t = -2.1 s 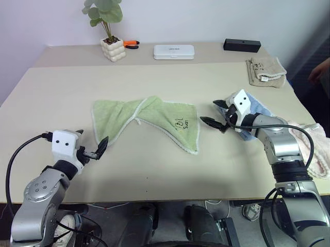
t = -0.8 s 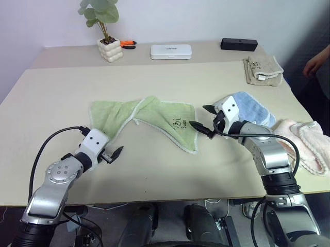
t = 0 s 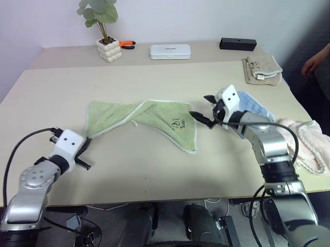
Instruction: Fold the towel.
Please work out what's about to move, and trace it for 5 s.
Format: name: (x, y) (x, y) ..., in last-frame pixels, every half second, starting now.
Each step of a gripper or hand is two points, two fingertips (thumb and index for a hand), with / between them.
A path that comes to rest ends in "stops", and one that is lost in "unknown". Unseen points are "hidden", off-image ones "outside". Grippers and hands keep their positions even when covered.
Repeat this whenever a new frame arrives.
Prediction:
green towel: (146, 119) (146, 119) (146, 119) (134, 92) (127, 86) (139, 140) (140, 135) (142, 133) stops
left gripper: (88, 137)/(91, 138) (86, 135)/(89, 137) (87, 137)/(91, 139) (65, 106)/(68, 108) (48, 97)/(51, 99) (61, 157)/(64, 159) (68, 133)/(71, 134) (68, 124)/(78, 127) (60, 122)/(81, 126) (79, 126)/(98, 131) (132, 134)/(146, 148)
right gripper: (189, 112)/(203, 96) (181, 109)/(195, 99) (182, 107)/(185, 104) (194, 74)/(196, 72) (204, 70)/(206, 67) (206, 140)/(207, 135) (201, 122)/(203, 118) (198, 124)/(203, 116) (204, 133)/(216, 120) (210, 136)/(220, 127) (199, 129)/(199, 127)
human hand: (308, 75)/(302, 75) (308, 74)/(302, 73) (320, 63)/(316, 63) outside outside outside outside outside outside outside outside

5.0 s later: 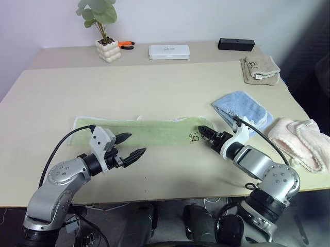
green towel: (143, 133) (152, 132) (157, 133) (150, 134) (150, 134) (150, 134) (150, 134) (150, 134) (136, 132) (120, 129) (130, 132)
left gripper: (132, 134)/(146, 148) (138, 137)/(152, 152) (139, 136)/(152, 150) (135, 138)/(149, 151) (130, 137)/(146, 150) (123, 140)/(139, 150) (107, 151)/(121, 149) (107, 141)/(110, 139) (88, 123)/(90, 122) (98, 114)/(101, 114) (137, 128)/(140, 129)
right gripper: (199, 129)/(199, 127) (217, 129)/(217, 126) (205, 121)/(205, 119) (169, 135)/(173, 131) (171, 132)/(179, 123) (172, 128)/(176, 123) (165, 125)/(173, 104) (156, 142)/(162, 114) (159, 142)/(166, 116) (167, 142)/(175, 118) (169, 136)/(176, 118)

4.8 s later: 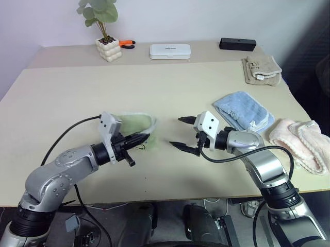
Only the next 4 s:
green towel: (129, 131) (131, 133) (132, 133) (132, 133) (132, 133) (131, 128) (61, 109) (37, 133) (18, 152)
left gripper: (146, 133)/(150, 134) (122, 120)/(126, 121) (121, 122)/(126, 124) (99, 122)/(113, 121) (105, 127)/(114, 125) (118, 128)/(121, 126) (55, 104)/(62, 102) (46, 108)/(65, 108) (76, 115)/(100, 122)
right gripper: (169, 142)/(178, 119) (169, 128)/(172, 118) (156, 130)/(158, 127) (152, 136)/(158, 124) (155, 145)/(162, 122) (154, 150)/(161, 124) (156, 146)/(164, 120) (164, 134)/(173, 111) (178, 123)/(190, 105)

